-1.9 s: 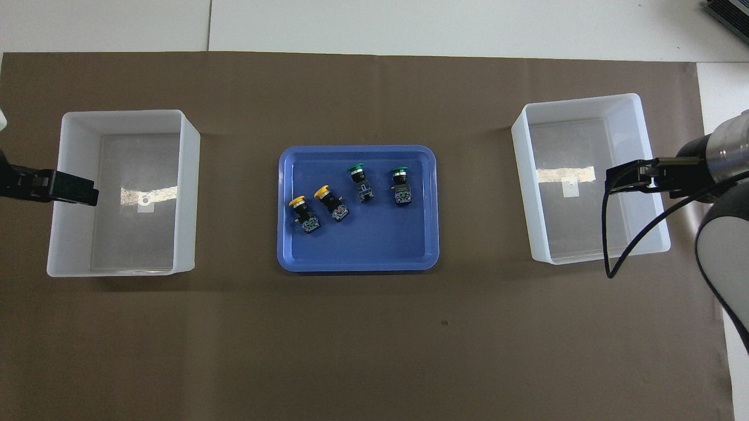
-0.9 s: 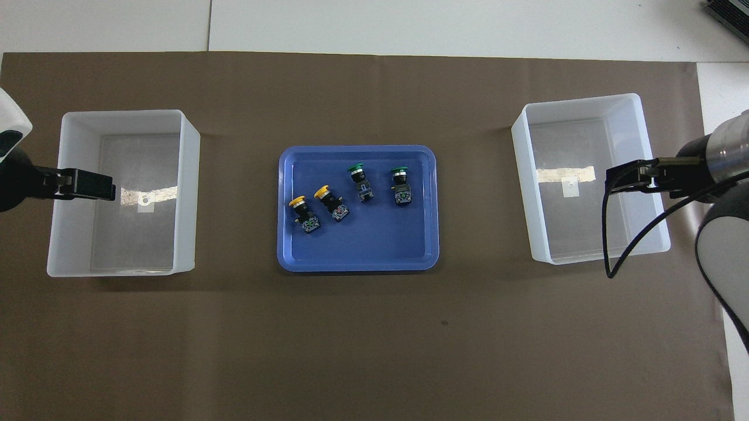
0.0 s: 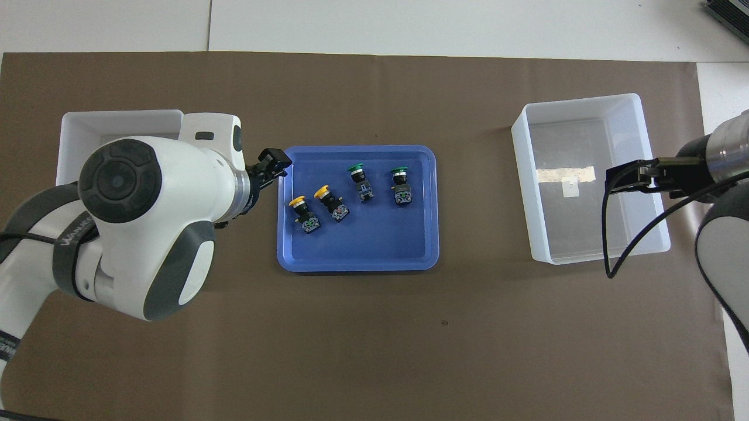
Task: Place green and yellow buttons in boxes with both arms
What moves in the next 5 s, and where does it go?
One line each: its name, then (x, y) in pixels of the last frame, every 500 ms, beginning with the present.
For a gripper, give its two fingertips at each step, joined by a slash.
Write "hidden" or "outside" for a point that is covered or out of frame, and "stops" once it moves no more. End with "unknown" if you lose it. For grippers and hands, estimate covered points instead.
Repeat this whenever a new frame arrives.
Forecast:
yellow push button: (304, 214) (304, 214) (304, 214) hidden hidden hidden (260, 201) (151, 176) (131, 194) (139, 214) (144, 216)
green push button: (400, 186) (400, 186) (400, 186) (400, 186) (400, 186) (400, 186) (400, 186) (400, 186) (400, 186) (403, 184) (461, 145)
robot's left gripper: (279, 170)/(243, 205) (308, 190)/(278, 222) (322, 205)/(295, 234) (325, 209)/(302, 233) (320, 214)/(307, 227) (317, 214)/(304, 227) (267, 204)/(250, 217) (164, 186)/(144, 196) (122, 205)/(102, 211) (138, 218)/(112, 224) (136, 199)/(91, 211)
robot's right gripper: (671, 190)/(610, 187) (671, 190)/(611, 187) (670, 184)/(610, 181) (609, 160)/(553, 157) (523, 155)/(474, 151) (479, 162)/(432, 160) (452, 174)/(408, 174) (429, 185)/(389, 188) (424, 188)/(393, 192) (414, 188)/(397, 190) (475, 154)/(455, 154)

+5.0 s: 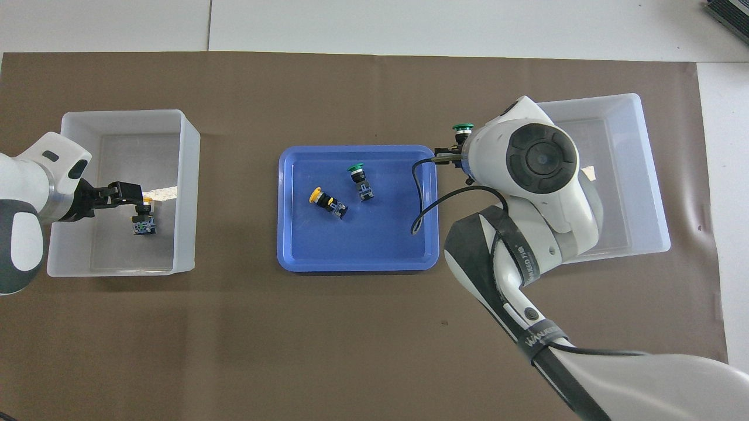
yellow push button: (329, 202) (329, 202) (329, 202) (329, 202) hidden hidden hidden (224, 184) (119, 168) (120, 197) (123, 209)
green push button: (463, 144) (562, 144) (599, 147) (592, 144) (598, 137) (591, 135) (582, 136) (582, 136) hidden (582, 136) (582, 136)
robot's left gripper: (136, 197)/(90, 209) (223, 159)/(181, 184) (307, 170)/(277, 204) (339, 189)/(314, 223) (346, 197)/(323, 230) (339, 209)/(330, 221) (310, 199)/(300, 211) (235, 178)/(221, 190) (132, 180)/(117, 188) (131, 212)/(115, 215) (123, 222)/(105, 224)
robot's right gripper: (479, 153)/(459, 153) (579, 155)/(558, 157) (614, 155)/(593, 158) (599, 150)/(580, 153) (610, 143)/(591, 145) (604, 140)/(584, 142) (623, 129)/(579, 133) (629, 132)/(577, 139) (536, 150)/(488, 154) (447, 165)/(403, 167) (399, 181)/(357, 184)

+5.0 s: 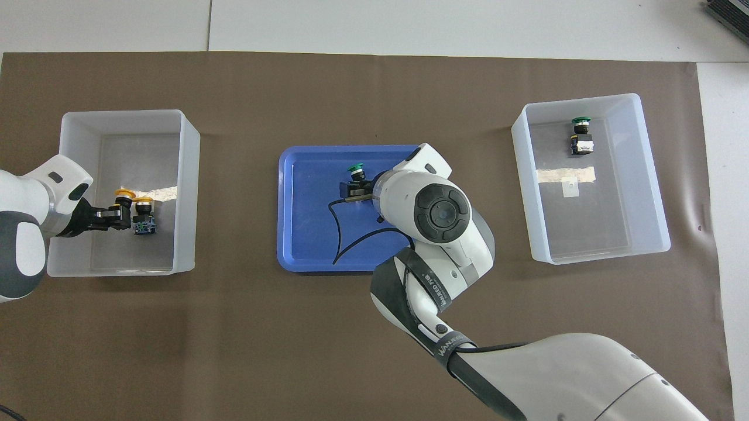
green push button: (362, 182) (365, 177) (373, 165) (456, 158) (533, 156) (580, 157) (570, 143) (573, 131) (575, 130) (564, 135) (559, 137)
robot's left gripper: (124, 221)/(104, 224) (122, 199)/(75, 204) (133, 183)/(80, 182) (115, 189)/(53, 184) (92, 192)/(25, 188) (91, 197)/(25, 193) stops
robot's right gripper: (397, 182)/(355, 185) (380, 187)/(349, 191) (376, 175)/(362, 177) (467, 163)/(451, 162) (541, 163)/(524, 164) (593, 162)/(577, 165) (579, 149)/(564, 151) (582, 135)/(568, 137) (584, 134)/(563, 136) (598, 126)/(557, 130) (629, 139)/(580, 142)

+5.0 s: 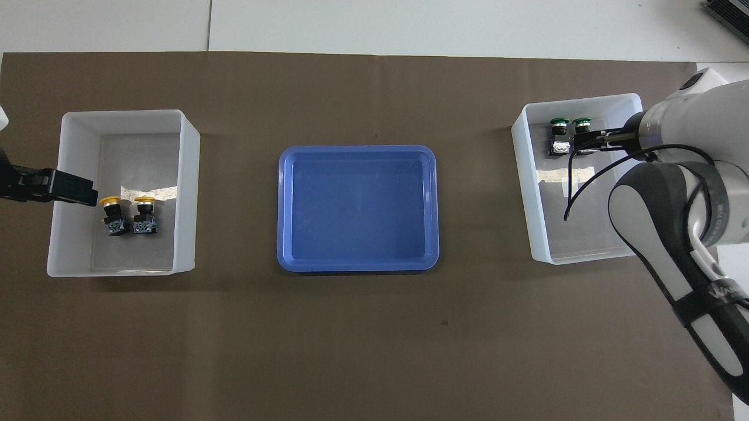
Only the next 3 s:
robot's right gripper: (630, 141)/(581, 144) (623, 179)/(565, 183) (640, 185)/(578, 188) (659, 181)/(594, 182) (687, 190)/(620, 189) (683, 198)/(617, 196) (682, 199)/(617, 198)

